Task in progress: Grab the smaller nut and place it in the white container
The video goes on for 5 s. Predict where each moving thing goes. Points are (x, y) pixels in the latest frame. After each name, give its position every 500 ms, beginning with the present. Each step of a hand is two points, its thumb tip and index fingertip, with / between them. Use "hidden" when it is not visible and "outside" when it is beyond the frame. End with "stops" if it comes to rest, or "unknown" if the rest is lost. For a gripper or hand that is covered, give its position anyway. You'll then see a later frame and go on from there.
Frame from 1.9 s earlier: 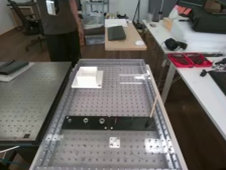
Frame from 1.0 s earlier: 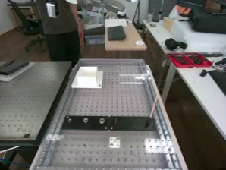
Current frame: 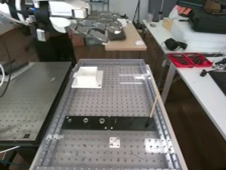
five-fingered robot hand: (99, 34)/(119, 23) (88, 51)/(110, 42) (78, 68)/(100, 60) (72, 81)/(92, 76) (69, 90)/(85, 88) (66, 99)/(77, 95) (66, 104)/(76, 101) (66, 107)/(75, 104) (66, 110)/(74, 108) (66, 114)/(75, 111) (67, 118)/(74, 115)
human hand, in black glove on the left: outside outside (47, 13)/(55, 9) (47, 16)/(55, 13) (46, 23)/(55, 19) (46, 27)/(54, 24) (46, 29)/(52, 27) (45, 30)/(50, 28) (45, 33)/(50, 31) (45, 36)/(50, 34) (46, 39)/(51, 36)
human hand, bare on the right: (69, 36)/(72, 40) (65, 37)/(68, 41) (61, 38)/(64, 42) (58, 39)/(62, 42) (57, 38)/(60, 42) stops

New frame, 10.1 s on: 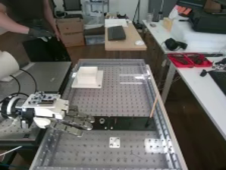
five-fingered robot hand: (69, 122)/(73, 119) (68, 122)/(72, 120) (68, 122)/(72, 120) (68, 122)/(72, 120) (69, 120)/(73, 118) (72, 111)/(75, 110) (74, 103)/(78, 102) (82, 88)/(86, 86) (86, 75)/(90, 73) (87, 71)/(91, 69) (89, 66)/(96, 64)
human hand, in black glove on the left: (47, 41)/(51, 39) (47, 42)/(51, 39) (47, 42)/(50, 40) (47, 42)/(50, 40) (47, 41)/(51, 38) (49, 35)/(53, 33) (51, 30)/(56, 27) (56, 24)/(61, 21) (61, 21)/(67, 19) (63, 21)/(70, 18) outside

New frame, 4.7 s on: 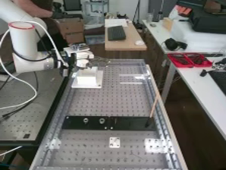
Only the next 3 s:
five-fingered robot hand: (87, 71)/(93, 69) (91, 62)/(99, 60) (96, 44)/(110, 39) (101, 35)/(118, 27) (104, 35)/(122, 26) stops
human hand, bare on the right: outside (89, 34)/(96, 35) outside outside outside outside (86, 37)/(89, 42)

